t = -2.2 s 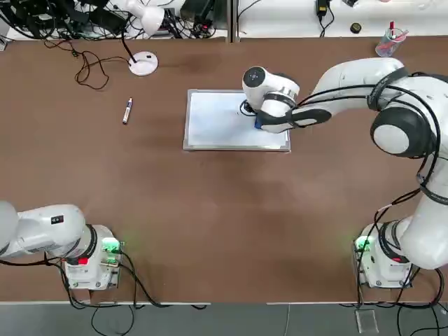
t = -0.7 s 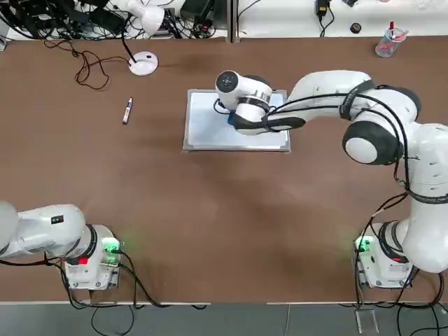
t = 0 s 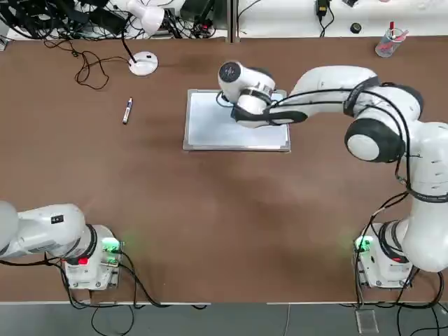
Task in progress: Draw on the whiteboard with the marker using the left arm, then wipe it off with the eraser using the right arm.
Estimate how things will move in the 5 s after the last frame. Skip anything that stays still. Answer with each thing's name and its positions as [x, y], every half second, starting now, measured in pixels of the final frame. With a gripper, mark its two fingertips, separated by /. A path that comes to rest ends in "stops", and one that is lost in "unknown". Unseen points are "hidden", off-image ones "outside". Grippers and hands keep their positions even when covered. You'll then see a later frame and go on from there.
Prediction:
blue eraser: [239, 109] [264, 84] [302, 79] [336, 81] [355, 87] [370, 94] [378, 109] [381, 119] [383, 123] stops
right gripper: [232, 106]/[249, 110] [255, 81]/[273, 82] [292, 77]/[311, 76] [327, 79]/[346, 77] [346, 86]/[364, 83] [361, 93]/[379, 90] [368, 108]/[387, 106] [372, 118]/[390, 116] [374, 122]/[392, 121] stops

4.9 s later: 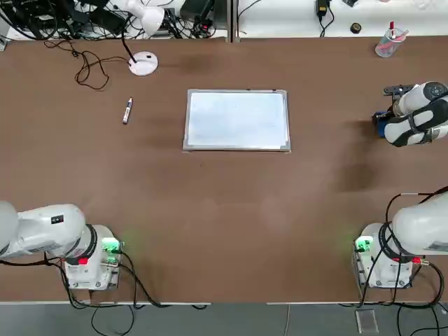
right gripper: [374, 123]/[392, 121] [372, 123]/[394, 121] [372, 122]/[396, 120] [377, 117]/[402, 116] [371, 98]/[399, 98] [365, 77]/[395, 77] [365, 47]/[395, 47] [376, 29]/[407, 28] outside outside outside

